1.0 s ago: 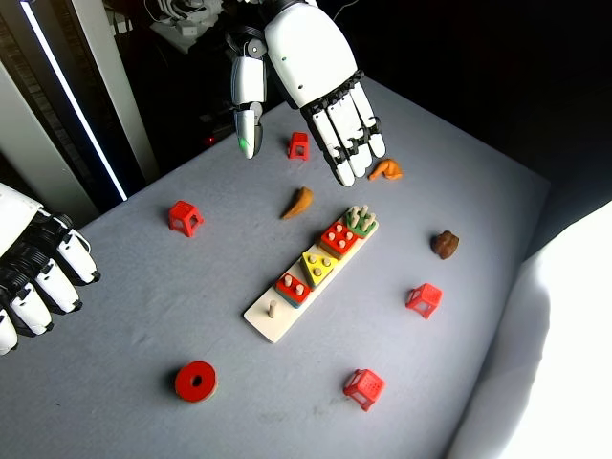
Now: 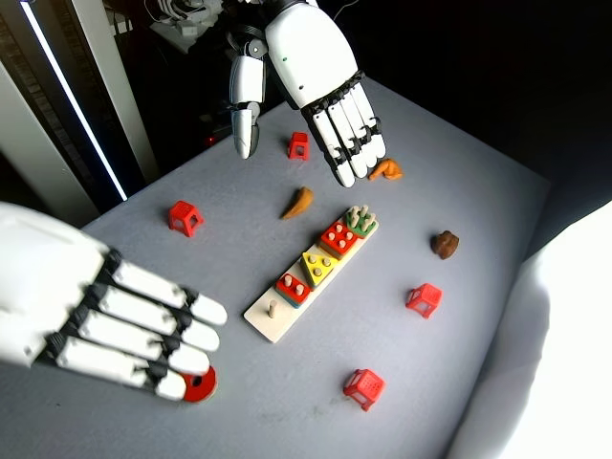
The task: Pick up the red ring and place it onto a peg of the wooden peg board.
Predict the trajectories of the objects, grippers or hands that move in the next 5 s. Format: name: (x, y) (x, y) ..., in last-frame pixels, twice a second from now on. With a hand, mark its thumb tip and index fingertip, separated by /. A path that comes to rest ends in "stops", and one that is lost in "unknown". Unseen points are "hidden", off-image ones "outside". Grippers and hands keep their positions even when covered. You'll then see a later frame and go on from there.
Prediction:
left robot hand: (143, 296)/(224, 317) (153, 349)/(252, 379) (163, 368)/(254, 409) (178, 368)/(261, 403) (185, 369)/(232, 397) (192, 361)/(227, 385) (226, 320)/(261, 340) (260, 279)/(295, 295) stops

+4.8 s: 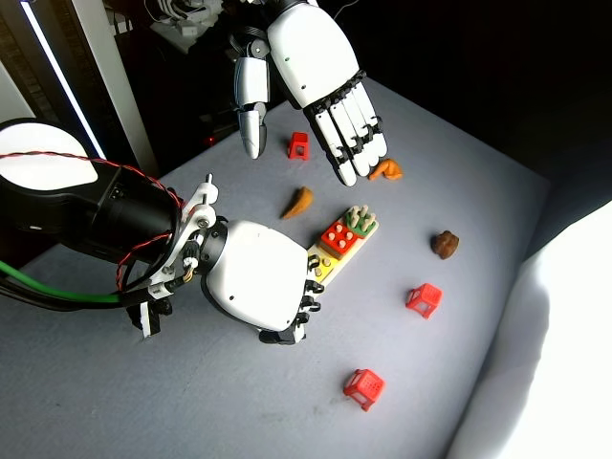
left robot hand: (264, 281)/(296, 292) (262, 285)/(294, 296) (259, 288)/(293, 301) (264, 285)/(329, 311) (271, 284)/(362, 333) (280, 286)/(347, 338) (287, 288)/(313, 331) (266, 294)/(297, 330) (235, 263)/(262, 338) (150, 276)/(145, 326) (91, 292)/(63, 316)

